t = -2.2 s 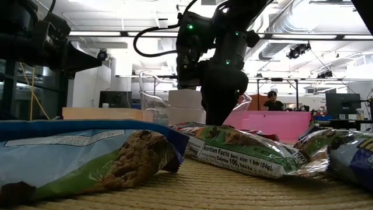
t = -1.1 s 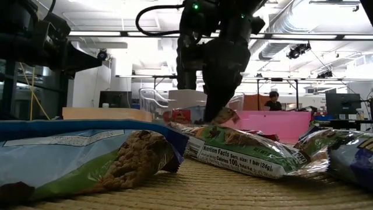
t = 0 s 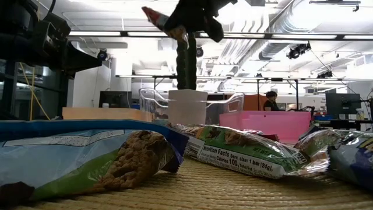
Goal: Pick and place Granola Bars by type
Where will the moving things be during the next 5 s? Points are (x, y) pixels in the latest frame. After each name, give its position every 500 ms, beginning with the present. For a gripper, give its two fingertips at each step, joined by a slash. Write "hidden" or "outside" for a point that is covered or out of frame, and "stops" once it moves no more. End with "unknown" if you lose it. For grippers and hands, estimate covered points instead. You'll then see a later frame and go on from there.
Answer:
red granola bar: (167, 25) (182, 48) (187, 60) (186, 68) (185, 74) (186, 84) (196, 109) (202, 128) stops
robot's right gripper: (164, 29)/(167, 32) (177, 49)/(181, 52) (188, 67)/(191, 69) (189, 72)/(191, 73) (180, 64)/(182, 65) (192, 90)/(192, 90) (196, 106)/(196, 106) (194, 103)/(197, 103) (176, 78)/(181, 86) (159, 28)/(166, 44) outside

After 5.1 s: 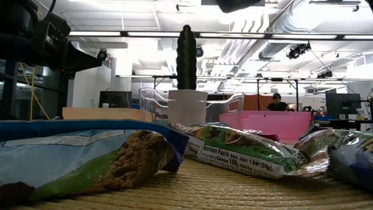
blue granola bar: (345, 155) (345, 155) (345, 154) (345, 150) (342, 154) (334, 153) (331, 152) (329, 126) (323, 82) (319, 56) hidden
robot's right gripper: outside outside (340, 24)/outside outside (364, 143)/outside (333, 146)/outside (351, 190)/outside outside (335, 124)/(347, 128) (269, 35)/(276, 41) outside/(175, 4)

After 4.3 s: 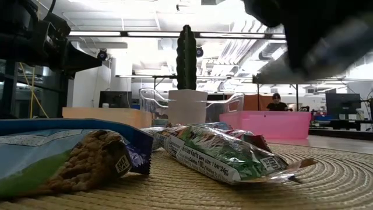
blue granola bar: (319, 56) hidden hidden hidden (142, 7) (112, 12) (112, 65) (115, 76) (117, 80) (116, 91) (116, 95)
robot's right gripper: (301, 66)/(310, 72) (214, 13)/(219, 18) outside outside/(136, 2) (140, 1)/(141, 5) (112, 6)/(113, 9) (112, 60)/(113, 62) (115, 69)/(117, 71) (115, 72)/(118, 74) (115, 90)/(118, 92) (113, 90)/(117, 93)

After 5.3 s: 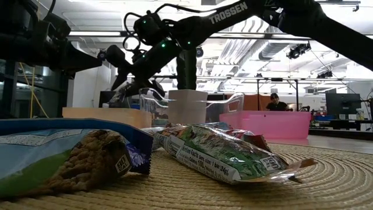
blue granola bar: (118, 95) (117, 92) (115, 89) (112, 89) hidden hidden hidden hidden hidden hidden hidden
robot's right gripper: (110, 88)/(119, 94) (104, 80)/(116, 90) (100, 77)/(112, 88) (99, 75)/(110, 83) (102, 78)/(113, 82) (112, 47)/(122, 52) outside outside outside outside outside

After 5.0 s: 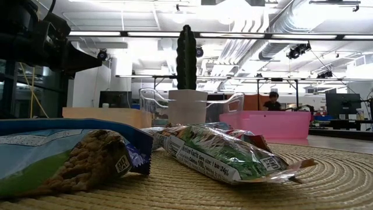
red granola bar: (196, 134) (196, 134) (196, 134) (196, 134) (196, 134) (196, 134) (196, 134) (196, 134) (198, 135) (200, 136) (203, 136)
robot's right gripper: outside outside (180, 62)/(207, 72) (179, 92)/(208, 96) (188, 104)/(216, 105) (184, 118)/(213, 117) (182, 133)/(212, 130) (178, 135)/(207, 132) (186, 164)/(219, 160) (182, 161)/(215, 158) (191, 161)/(212, 158)

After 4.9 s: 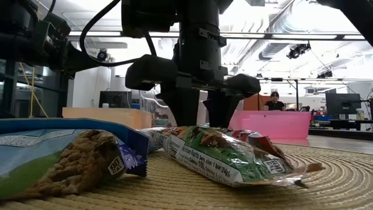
red granola bar: (203, 136) (205, 135) (210, 122) (202, 69) (193, 55) (183, 40) (182, 48) (187, 72) (194, 96) (201, 106) (206, 119)
robot's right gripper: (190, 161)/(213, 158) (194, 151)/(208, 150) (195, 131)/(202, 132) (182, 75)/(189, 78) (157, 4)/(162, 9) (159, 16)/(163, 18) (174, 45)/(176, 45) (176, 63)/(177, 63) (182, 99)/(182, 99) (193, 109)/(192, 109) (191, 109)/(189, 109)

